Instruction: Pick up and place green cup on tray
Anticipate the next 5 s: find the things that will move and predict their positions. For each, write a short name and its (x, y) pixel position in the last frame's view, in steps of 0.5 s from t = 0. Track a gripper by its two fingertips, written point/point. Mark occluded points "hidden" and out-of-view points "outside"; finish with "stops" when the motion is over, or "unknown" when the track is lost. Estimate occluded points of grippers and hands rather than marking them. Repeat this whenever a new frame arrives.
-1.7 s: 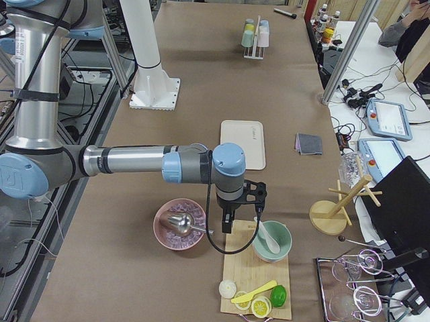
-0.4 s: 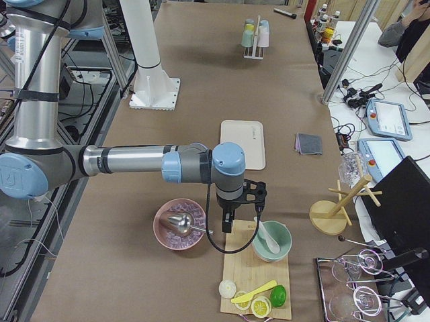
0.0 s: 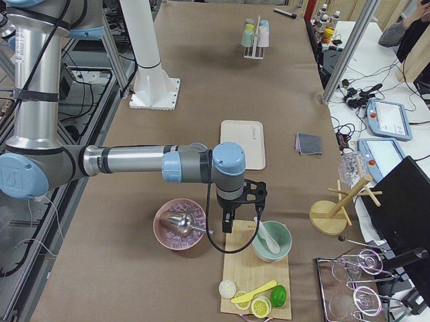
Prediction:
cream tray: (243, 144) (243, 144) (243, 144) (243, 144) (243, 144) (243, 144) (243, 144) (243, 144) (248, 142) (253, 140) (260, 127)
robot's left gripper: outside outside (257, 3)/(244, 5) (251, 14)/(240, 11) (250, 26)/(240, 20) (245, 31)/(235, 25) (243, 33)/(233, 27) (243, 38)/(234, 32) (244, 40)/(235, 34) (245, 40)/(237, 34) (245, 37)/(237, 32)
robot's right gripper: (233, 205)/(229, 229) (239, 194)/(237, 218) (240, 166)/(241, 186) (239, 164)/(241, 182) (246, 163)/(247, 180) (249, 160)/(250, 176) (246, 161)/(246, 174) (245, 164)/(245, 173) (245, 168)/(245, 170) (250, 167)/(250, 168) (262, 152)/(262, 153)

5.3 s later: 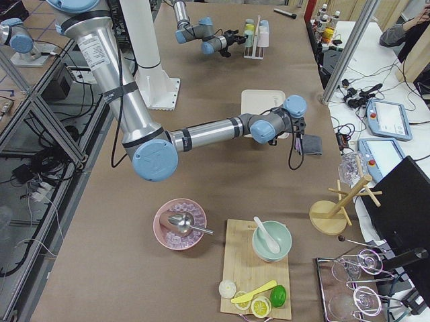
green cup: (247, 39) (247, 39) (247, 39) (247, 39) (247, 38) (246, 37) (246, 36) (244, 32) (241, 28) (238, 22) (234, 24)
cream tray: (265, 113) (260, 98) (255, 93) (250, 92) (247, 93) (243, 94) stops
robot's left gripper: (245, 35)/(236, 30) (247, 35)/(239, 30) (248, 34)/(239, 28) (248, 35)/(240, 30) (248, 35)/(241, 30) (249, 34)/(242, 29) (249, 34)/(242, 29) (249, 33)/(243, 29) (244, 26)/(238, 23) (241, 18)/(234, 16) (234, 12)/(226, 13)
robot's right gripper: (267, 138)/(267, 139) (265, 119)/(265, 119) (257, 113)/(257, 114) (252, 110)/(252, 111) (248, 110)/(248, 111) (245, 112)/(246, 113) (245, 113)/(245, 114) (245, 114)/(245, 115) (246, 109)/(247, 119) (257, 104)/(257, 118) (271, 99)/(271, 114)

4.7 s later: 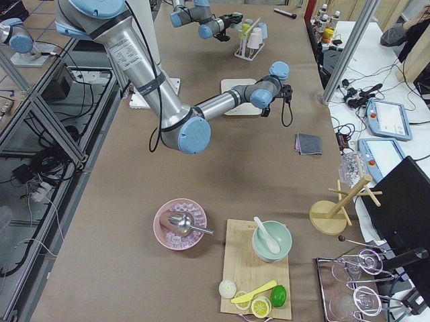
green cup: (236, 19) (231, 29) (227, 38) (233, 54) (240, 62) (242, 69) (242, 76) (243, 81) (245, 84) stops
robot's left gripper: (239, 15)/(231, 14) (230, 12)/(222, 14) (225, 29)/(217, 37) (230, 53)/(225, 60) (239, 65)/(235, 71) (238, 72)/(235, 79) (239, 80)/(237, 85) (241, 83)/(239, 88) (243, 87)/(242, 92) (246, 87)/(245, 94) (246, 87)/(246, 93)
robot's right gripper: (262, 101)/(263, 116) (279, 103)/(278, 118) (268, 117)/(269, 133) (251, 131)/(252, 148) (242, 156)/(245, 174) (237, 179)/(241, 199) (231, 193)/(231, 215) (229, 199)/(229, 221) (228, 200)/(227, 223) (226, 202)/(225, 225) (225, 203)/(224, 226)

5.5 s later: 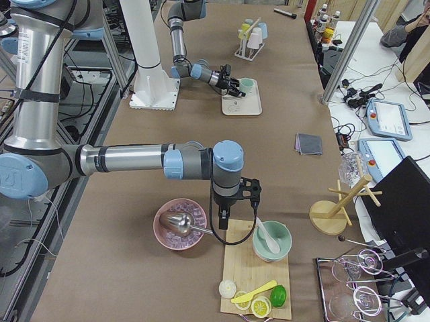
robot's left gripper: (244, 88)/(244, 94) (242, 89)/(242, 96) (241, 88)/(241, 97) (243, 84)/(242, 93) (252, 72)/(249, 81) (257, 56)/(251, 65) (266, 38)/(260, 47) (263, 10)/(258, 17) outside outside outside

